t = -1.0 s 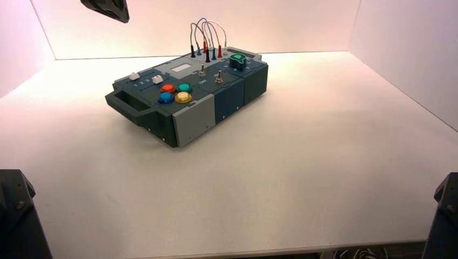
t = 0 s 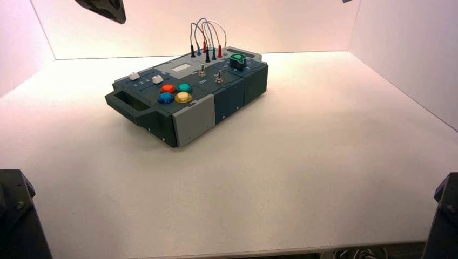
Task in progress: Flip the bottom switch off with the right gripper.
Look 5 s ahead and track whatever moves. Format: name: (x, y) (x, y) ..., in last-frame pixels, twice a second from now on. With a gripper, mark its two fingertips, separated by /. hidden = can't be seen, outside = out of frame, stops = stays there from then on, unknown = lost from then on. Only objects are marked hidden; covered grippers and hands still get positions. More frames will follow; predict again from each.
robot's left gripper: (123, 18)/(123, 18) (123, 52)/(123, 52) (126, 72)/(126, 72) (129, 91)/(129, 91) (127, 99)/(128, 99) stops
robot's right gripper: outside outside (316, 4)/(316, 4) (296, 12)/(297, 12) (269, 29)/(270, 29) (250, 51)/(250, 51) (233, 60)/(233, 60) (225, 71)/(225, 71) (224, 72)/(224, 71) (223, 69)/(223, 69) (220, 73)/(220, 73)

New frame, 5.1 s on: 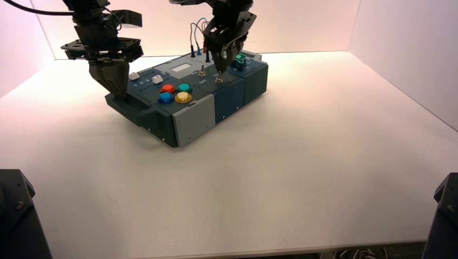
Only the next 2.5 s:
robot's left gripper: (128, 99)/(128, 99) (128, 98)/(128, 99) (128, 97)/(128, 97) (131, 75)/(131, 75) (137, 58)/(138, 58) (137, 58)/(138, 58)
robot's right gripper: (218, 72)/(218, 72) (215, 73)/(215, 73) (215, 70)/(216, 70) (213, 50)/(213, 50) (237, 48)/(237, 48) (244, 59)/(244, 59)

